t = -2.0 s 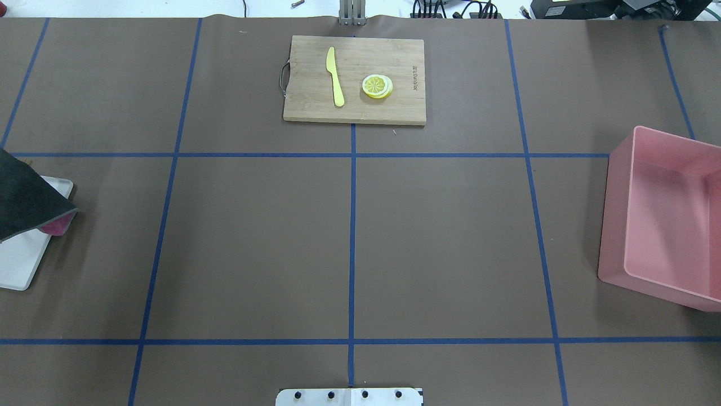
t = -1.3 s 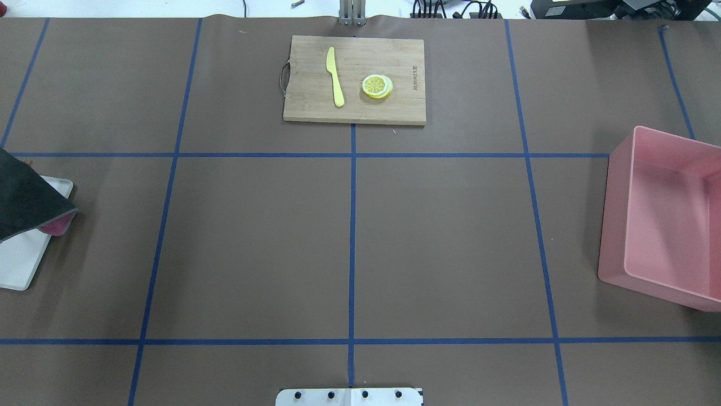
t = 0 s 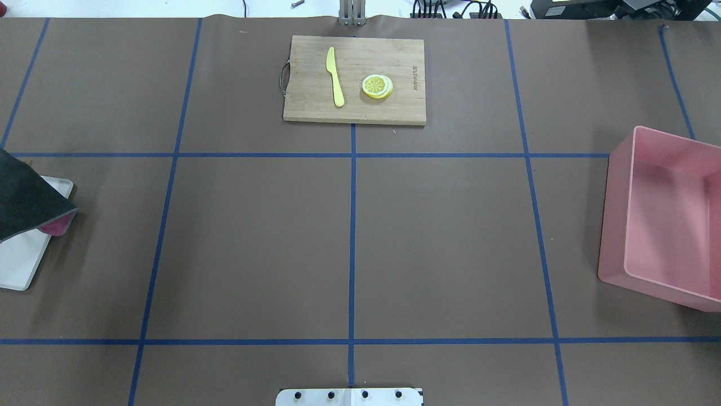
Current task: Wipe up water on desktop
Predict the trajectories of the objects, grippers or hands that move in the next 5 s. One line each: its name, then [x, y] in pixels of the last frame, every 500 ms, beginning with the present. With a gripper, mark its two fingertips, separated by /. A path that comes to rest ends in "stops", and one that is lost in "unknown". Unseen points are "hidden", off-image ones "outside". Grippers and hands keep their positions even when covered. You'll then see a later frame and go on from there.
gray and pink cloth: [20, 201] [20, 201] [20, 201] [20, 201] [20, 201] [20, 201] [20, 201] [20, 199] [21, 197] [30, 173] [38, 149]
robot's left gripper: outside outside outside outside outside outside outside outside outside outside [10, 116]/[11, 116]

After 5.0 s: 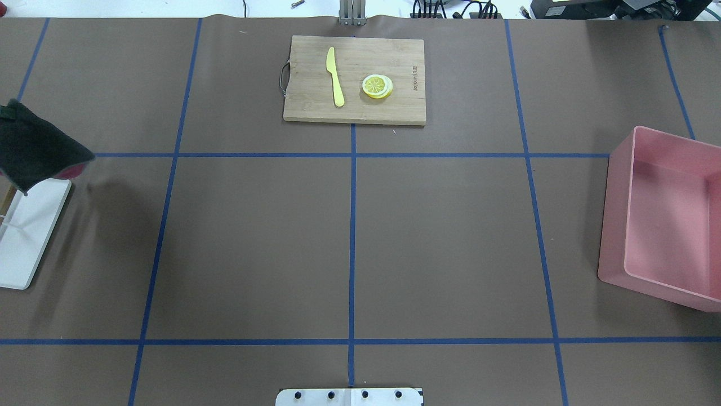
gray and pink cloth: [38, 149] [78, 124] [143, 108] [218, 99] [284, 94] [330, 84] [358, 95] [369, 109] stops
robot's left gripper: [10, 116]/[11, 116] [49, 86]/[50, 86] [118, 69]/[118, 68] [192, 60]/[193, 58] [262, 52]/[262, 51] [306, 46]/[306, 44] [334, 62]/[334, 60] [348, 79]/[348, 77] [349, 84]/[349, 82] stops
robot's right gripper: outside [691, 127]/outside [557, 128]/[594, 110] [452, 137]/[493, 117] [406, 151]/[450, 131] [368, 166]/[413, 146] [361, 165]/[405, 147] [368, 160]/[396, 148] [373, 156]/[390, 149] [382, 150]/[383, 150] [386, 151]/[387, 150]

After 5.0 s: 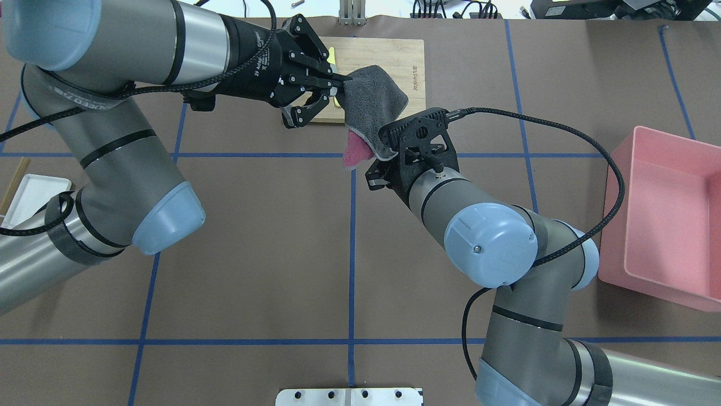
gray and pink cloth: [373, 113] [362, 142] [350, 171] stops
robot's left gripper: [347, 86]/[347, 85] [334, 88]/[334, 85] [303, 83]/[304, 71] [271, 98]/[280, 44] [249, 107]/[264, 49] [141, 70]/[168, 16] outside/[23, 8] outside outside outside outside
robot's right gripper: [386, 151]/[387, 150] [391, 152]/[391, 152] [395, 154]/[395, 153] [394, 155]/[394, 155] [397, 165]/[398, 165] [384, 164]/[415, 153] [377, 158]/[422, 145] [373, 154]/[415, 143] [365, 159]/[402, 156] [349, 179]/[383, 183] [353, 189]/[369, 191]

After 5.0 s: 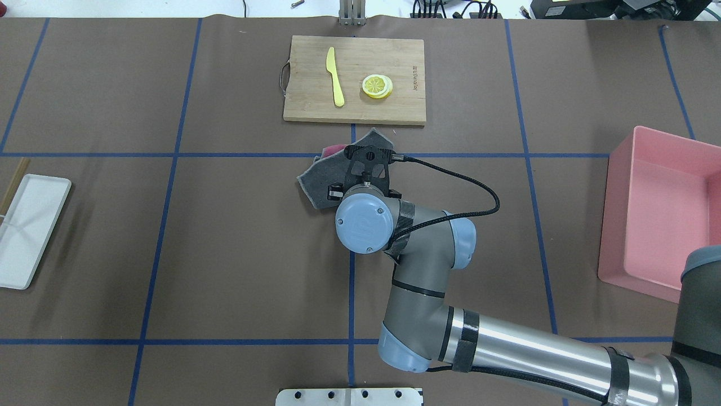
robot's right gripper: [353, 189]/[369, 191] [361, 176]/[365, 176] [352, 182]/[377, 185] [353, 189]/[376, 192] [363, 188]/[366, 189] [362, 180]/[362, 180] [364, 171]/[370, 171] [355, 173]/[387, 175] [348, 179]/[381, 181] [349, 183]/[377, 185] [358, 181]/[359, 181]

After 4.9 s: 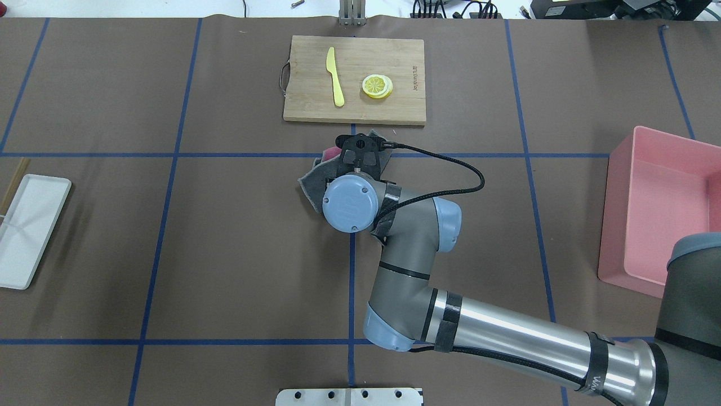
gray and pink cloth: [348, 173] [352, 187] [381, 197] [432, 191] [475, 177] [494, 179] [454, 189] [414, 199] [396, 204] [433, 197] [471, 189]
robot's right gripper: [358, 182]/[363, 182] [354, 177]/[355, 177] [381, 179]/[382, 179] [443, 176]/[443, 176] [505, 154]/[505, 154] [507, 163]/[508, 163] [384, 180]/[385, 180] [336, 184]/[337, 184] [423, 177]/[423, 177] [515, 169]/[516, 169] [453, 164]/[454, 164]

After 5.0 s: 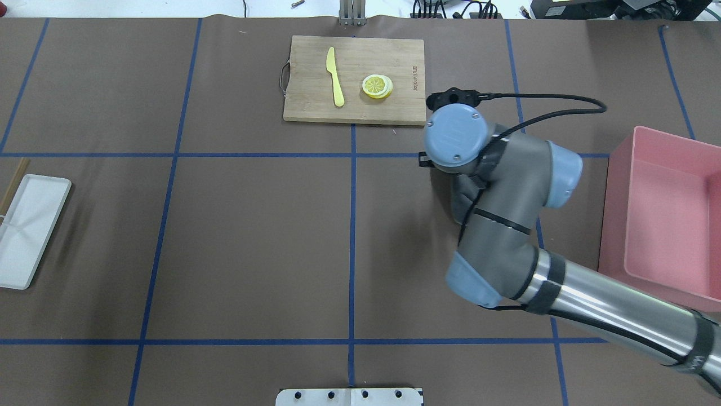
gray and pink cloth: [471, 189] [435, 183] [400, 177] [432, 166] [516, 137] [623, 148] [674, 197] [670, 233] stops
robot's right gripper: [453, 164]/[454, 164] [343, 164]/[344, 164] [352, 162]/[352, 162] [450, 147]/[451, 146] [533, 105]/[534, 105] [682, 124]/[683, 124] outside outside outside outside outside

